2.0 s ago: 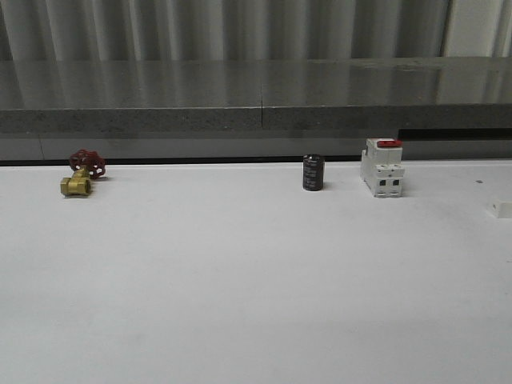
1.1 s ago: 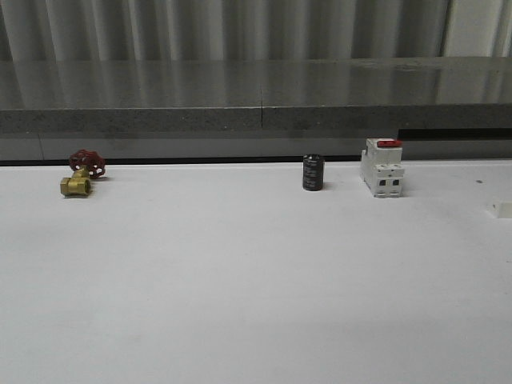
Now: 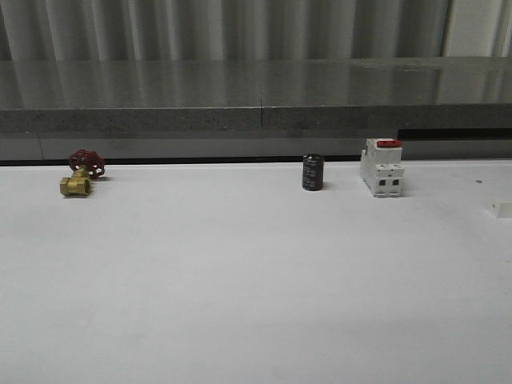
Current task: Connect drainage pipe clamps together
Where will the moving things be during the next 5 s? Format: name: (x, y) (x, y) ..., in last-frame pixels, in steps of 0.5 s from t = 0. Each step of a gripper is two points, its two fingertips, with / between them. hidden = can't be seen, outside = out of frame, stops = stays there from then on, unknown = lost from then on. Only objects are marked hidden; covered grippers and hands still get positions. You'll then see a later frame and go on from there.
white half-ring pipe clamp: hidden hidden hidden hidden hidden hidden hidden (56, 150) (156, 194) (188, 220) (186, 232)
robot's left gripper: outside outside outside outside outside outside outside (4, 168)/(18, 167) (131, 210)/(145, 210) (151, 237)/(165, 237) (150, 237)/(164, 237)

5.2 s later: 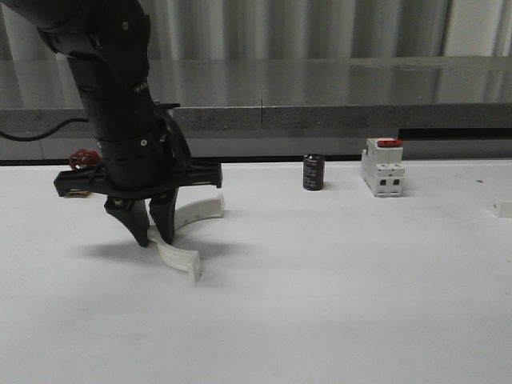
robot's left gripper: (150, 243)/(163, 243) (131, 245)/(183, 244) (101, 134)/(155, 136) outside outside outside stops

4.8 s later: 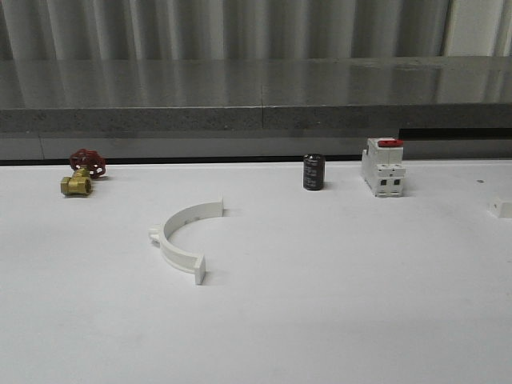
white half-ring pipe clamp: (502, 208) (502, 208) (505, 207) (487, 202) (427, 189) (367, 177) (292, 203) (262, 216) (249, 223) (241, 237) (241, 238)
robot's right gripper: outside outside outside outside outside (397, 171)/(417, 173) (306, 197)/(325, 197) (280, 213)/(299, 215) (270, 218)/(288, 221) (262, 235)/(280, 238) (262, 235)/(280, 238)

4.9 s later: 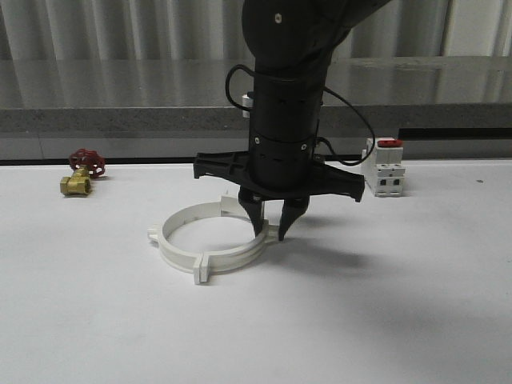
robot's right gripper: (262, 235)/(280, 238) (246, 241)/(287, 250) (254, 156)/(297, 161) (449, 22)/(498, 25) outside stops

